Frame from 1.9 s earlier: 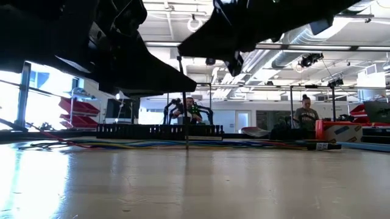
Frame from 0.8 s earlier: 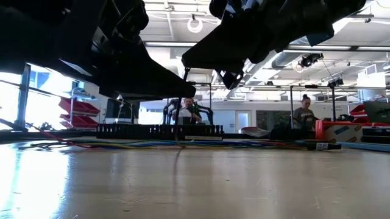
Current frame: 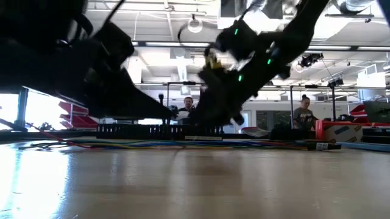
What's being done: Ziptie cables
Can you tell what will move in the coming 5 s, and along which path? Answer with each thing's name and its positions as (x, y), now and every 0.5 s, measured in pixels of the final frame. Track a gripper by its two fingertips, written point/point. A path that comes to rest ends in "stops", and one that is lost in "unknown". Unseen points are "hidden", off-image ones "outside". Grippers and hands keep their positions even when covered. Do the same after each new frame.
black zip tie: (167, 125) (176, 135) (178, 137) (178, 137) (180, 137) (185, 134) (191, 128) (197, 120) (199, 119) stops
robot's left gripper: (173, 116)/(173, 116) (177, 120)/(177, 120) (177, 120)/(177, 120) (177, 121)/(177, 121) (177, 121)/(177, 121) (183, 113)/(183, 113) (191, 99)/(191, 99) (197, 92)/(197, 92) (199, 91)/(199, 91) stops
robot's right gripper: (187, 126)/(195, 132) (189, 138)/(197, 145) (193, 142)/(193, 142) (190, 133)/(198, 137) (184, 141)/(188, 147) (183, 144)/(183, 144) (195, 122)/(195, 122) (205, 124)/(205, 124) (206, 120)/(206, 120) (206, 117)/(206, 117) (203, 121)/(203, 121)

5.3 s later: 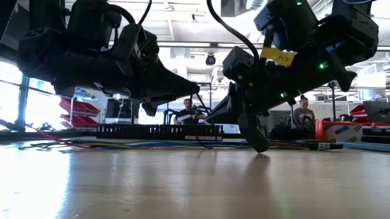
black zip tie: (201, 120) (201, 120) (201, 120) (201, 120) (201, 120) (200, 120) (203, 116) (200, 114) (200, 114) (198, 112) (195, 111)
robot's left gripper: (200, 91)/(200, 91) (199, 91)/(199, 91) (199, 91)/(199, 91) (199, 91)/(199, 91) (199, 92)/(199, 92) (199, 92)/(199, 92) (198, 77)/(198, 77) (196, 78)/(196, 78) (195, 80)/(195, 80) (194, 81)/(194, 81) (193, 87)/(193, 87)
robot's right gripper: (206, 121)/(206, 121) (207, 119)/(207, 119) (208, 121)/(208, 121) (209, 123)/(209, 123) (208, 121)/(208, 121) (214, 126)/(214, 126) (214, 126)/(214, 126) (208, 120)/(208, 120) (209, 121)/(209, 121) (204, 116)/(204, 116) (195, 105)/(195, 105)

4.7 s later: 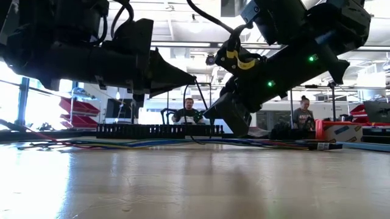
black zip tie: (197, 111) (193, 110) (188, 110) (190, 112) (194, 112) (194, 112) (194, 112) (194, 113) (194, 114) (194, 115) (195, 118)
robot's left gripper: (194, 81)/(194, 81) (193, 88)/(193, 88) (193, 87)/(193, 87) (178, 89)/(179, 88) (184, 98)/(187, 93) (184, 99)/(188, 95) (186, 96)/(186, 96) (195, 99)/(195, 99) (167, 103)/(168, 100) (174, 96)/(173, 97) (173, 110)/(172, 113)
robot's right gripper: (204, 116)/(204, 116) (189, 100)/(189, 100) (188, 99)/(188, 99) (193, 106)/(193, 106) (193, 106)/(193, 106) (193, 104)/(193, 104) (193, 104)/(193, 104) (187, 99)/(187, 99) (191, 116)/(191, 116) (185, 127)/(184, 120) (190, 121)/(189, 99)

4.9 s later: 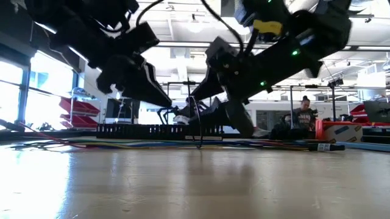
black zip tie: (194, 117) (196, 124) (201, 135) (204, 136) (207, 135) (210, 134) (213, 125) (208, 121) (202, 120) (198, 118) (200, 116)
robot's left gripper: (173, 103)/(172, 105) (194, 117)/(195, 121) (200, 112)/(200, 112) (202, 116)/(203, 117) (200, 133)/(200, 134) (205, 125)/(206, 124) (220, 108)/(219, 107) (221, 105)/(221, 105) (223, 97)/(223, 97) (218, 88)/(218, 88) (208, 58)/(207, 58)
robot's right gripper: (187, 123)/(186, 103) (199, 112)/(200, 90) (205, 78)/(215, 70) (240, 111)/(254, 114) (216, 141)/(227, 147) (215, 125)/(215, 125) (215, 110)/(215, 110) (223, 110)/(223, 110) (241, 84)/(245, 88) (201, 106)/(212, 112) (206, 119)/(206, 120)

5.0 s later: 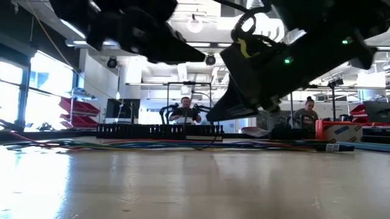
black zip tie: (200, 116) (207, 116) (207, 116) (206, 116) (206, 118) (206, 120) (206, 120) (212, 96) (232, 81) (269, 78) (284, 128)
multicolored cable bundle: (180, 145) (180, 144) (180, 144) (180, 144) (180, 144) (180, 144) (180, 144) (181, 136) (170, 136) (160, 139) (158, 144)
robot's left gripper: (208, 58)/(207, 58) (195, 99)/(190, 98) (213, 95)/(207, 93) (212, 93)/(212, 93) (210, 97)/(210, 97) (210, 98)/(210, 98) (210, 98)/(210, 98) (210, 97)/(210, 97) (205, 108)/(205, 108) (199, 132)/(199, 132) (191, 96)/(184, 93)
robot's right gripper: (206, 119)/(206, 120) (215, 132)/(215, 132) (215, 132)/(215, 132) (214, 132)/(214, 132) (212, 115)/(217, 117) (209, 82)/(216, 86) (203, 83)/(206, 84) (212, 47)/(212, 47) outside outside (263, 34)/(264, 46)

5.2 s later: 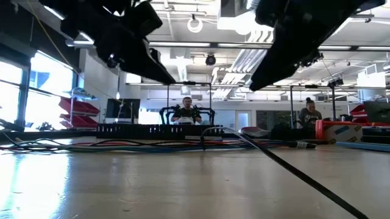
black zip tie: (282, 162) (282, 162) (282, 162) (289, 158) (296, 153) (299, 144) (299, 131) (304, 131) (246, 129) (188, 128) (141, 127)
multicolored cable bundle: (158, 146) (158, 146) (158, 146) (160, 141) (163, 137) (169, 131) (180, 124) (192, 121) (185, 119) (179, 117) (174, 116)
robot's left gripper: (177, 83)/(173, 82) (160, 110)/(159, 112) (152, 139)/(151, 139) (159, 142)/(158, 142) (173, 110)/(169, 109) (193, 101)/(191, 95) (198, 140)/(198, 141) (194, 141)/(194, 141) (137, 103)/(137, 103) (97, 111)/(97, 111) (79, 125)/(76, 126)
robot's right gripper: (253, 79)/(252, 87) (240, 98)/(236, 100) (254, 113)/(247, 115) (311, 154)/(301, 151) (304, 151)/(303, 151) (289, 83)/(289, 83) (305, 69)/(305, 69) (323, 55)/(323, 56) (304, 48)/(304, 48) (254, 91)/(254, 91) (253, 113)/(253, 113)

